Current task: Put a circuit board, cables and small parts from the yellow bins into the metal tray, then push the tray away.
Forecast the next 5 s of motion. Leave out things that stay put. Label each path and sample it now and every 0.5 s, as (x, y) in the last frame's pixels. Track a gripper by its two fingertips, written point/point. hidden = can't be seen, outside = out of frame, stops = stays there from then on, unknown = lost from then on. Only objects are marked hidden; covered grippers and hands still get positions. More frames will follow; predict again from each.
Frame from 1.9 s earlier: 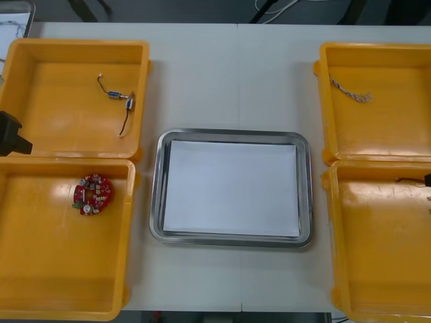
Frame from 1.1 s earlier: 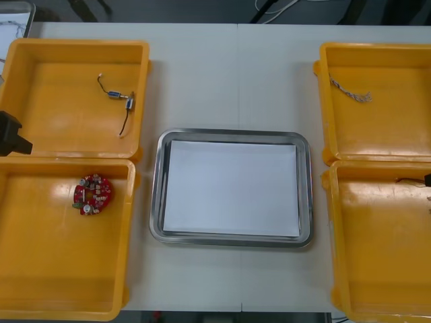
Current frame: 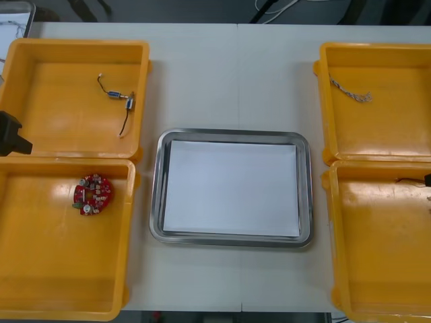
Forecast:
left gripper: (22, 126)/(32, 149) (22, 126)/(32, 149) (22, 126)/(32, 149) (22, 126)/(32, 149) (22, 126)/(32, 149) (22, 127)/(32, 150) (30, 136)/(38, 157) (41, 149)/(46, 167) (52, 161)/(55, 178) (77, 175)/(78, 188) (90, 186)/(92, 198)

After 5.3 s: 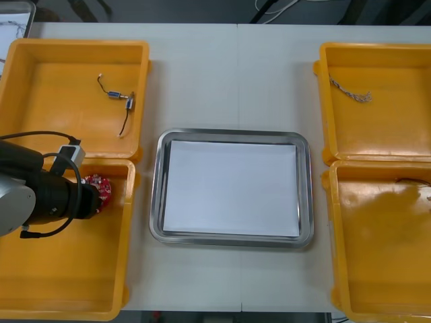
red round circuit board: (92, 194) (93, 195) (94, 195) (91, 197) (84, 200) (61, 219) (54, 227) stops
multicoloured wire harness: (424, 190) (424, 190) (424, 190) (424, 190) (424, 190) (424, 190) (422, 190) (418, 191) (416, 191) (413, 191) (410, 198)
left gripper: (98, 192)/(100, 203) (101, 196)/(103, 209) (104, 201)/(105, 215) (100, 204)/(98, 219) (91, 208)/(88, 224) (68, 229)/(65, 247) (63, 237)/(60, 255) (60, 236)/(58, 254) (66, 237)/(62, 253) (66, 241)/(60, 252) (56, 239)/(48, 249)
right gripper: outside outside (425, 204)/(430, 191) (422, 207)/(429, 196) (424, 210)/(429, 199) (424, 208)/(430, 200) (426, 208)/(430, 200) (429, 213)/(430, 201) outside outside (429, 213)/(430, 207)

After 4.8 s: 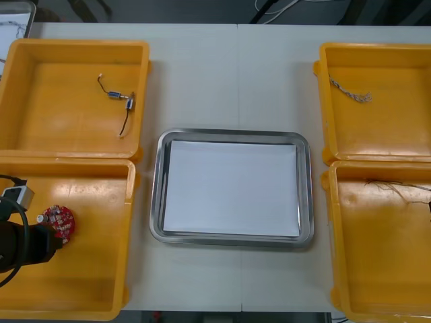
multicoloured wire harness: (411, 192) (408, 206) (405, 219) (402, 231) (400, 237) stops
left gripper: (61, 242)/(55, 251) (49, 234)/(39, 245) (37, 226)/(24, 240) (24, 221)/(13, 236) (9, 224)/(22, 241) (10, 233)/(30, 251) (22, 239)/(39, 257) (35, 236)/(50, 252) (43, 234)/(54, 247) (47, 236)/(52, 242) (46, 235)/(50, 239)
right gripper: (429, 205)/(430, 201) (429, 225)/(429, 218) (429, 246)/(427, 235) (428, 262)/(426, 248) outside outside outside (419, 216)/(430, 205) (424, 229)/(418, 217) (420, 238)/(404, 225) (415, 243)/(401, 230)

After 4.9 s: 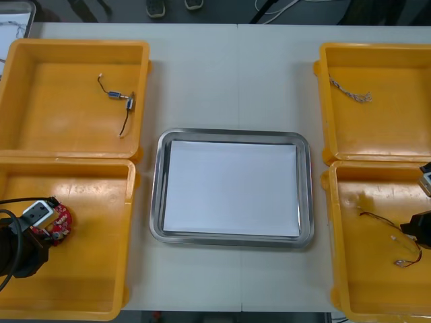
red round circuit board: (51, 224) (42, 213) (51, 199) (76, 180) (110, 173) hidden hidden hidden hidden hidden hidden
multicoloured wire harness: (399, 239) (399, 239) (399, 239) (398, 239) (396, 232) (403, 224) (412, 216) (421, 208) (406, 196) (380, 189) (350, 189)
left gripper: (48, 237)/(53, 242) (37, 227)/(42, 231) (47, 213)/(51, 217) (79, 194)/(83, 199) (122, 183)/(126, 188) (149, 189)/(153, 193) (170, 198)/(176, 201) (192, 207)/(199, 209) (193, 212)/(200, 214) (193, 216)/(200, 218) (193, 216)/(201, 218)
right gripper: (416, 242)/(401, 228) (412, 251)/(398, 236) (409, 255)/(396, 239) (403, 250)/(393, 240) (402, 242)/(398, 236) (410, 232)/(408, 227) (420, 221)/(419, 216) (430, 210)/(430, 205) (420, 199)/(418, 194) (392, 190)/(390, 185) (363, 188)/(361, 183)

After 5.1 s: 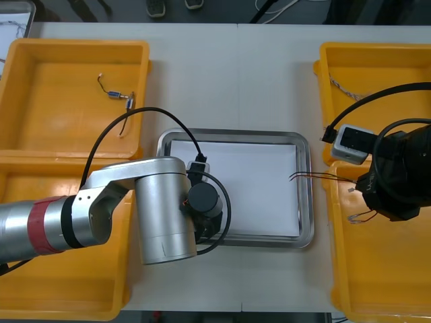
multicoloured wire harness: (343, 189) (335, 188) (337, 189) (337, 189) (332, 192) (302, 195) (277, 200) (269, 205) (261, 209) stops
left gripper: (193, 216)/(201, 218) (188, 214)/(207, 219) (184, 203)/(205, 209) (170, 186)/(193, 193) (152, 169)/(177, 176) (129, 152)/(158, 158) (90, 146)/(121, 148) (71, 132)/(102, 129) (53, 117)/(82, 110) (56, 96)/(84, 86) (84, 94)/(107, 81)
right gripper: (358, 188)/(356, 183) (350, 188)/(349, 182) (352, 188)/(350, 183) (352, 188)/(350, 183) (346, 190)/(344, 185) (315, 192)/(314, 186) (291, 196)/(290, 190) (282, 200)/(281, 195) (273, 205)/(272, 199) (270, 207)/(270, 198) (273, 211)/(273, 190)

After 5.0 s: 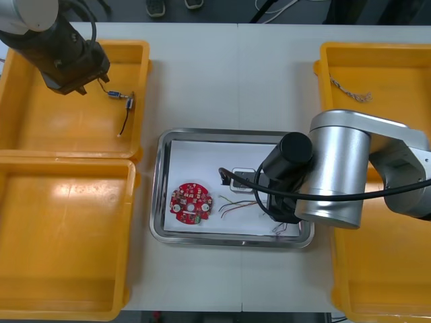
small blue solenoid with lead: (112, 92) (112, 92) (112, 92) (112, 92) (112, 92) (113, 92) (113, 92) (111, 93) (89, 89) (80, 82) (100, 83)
left gripper: (84, 94)/(107, 81) (87, 94)/(108, 80) (92, 92)/(111, 77) (99, 96)/(116, 81) (106, 101)/(123, 86) (110, 102)/(124, 90) (112, 98)/(119, 92) (109, 98)/(116, 92) (87, 97)/(96, 90) (75, 90)/(87, 84) (93, 90)/(107, 85)
right gripper: (273, 211)/(273, 190) (283, 190)/(284, 165) (306, 159)/(311, 136) (356, 131)/(368, 111) (387, 117)/(402, 98) outside outside outside outside (405, 83)/(411, 59) (382, 79)/(387, 59)

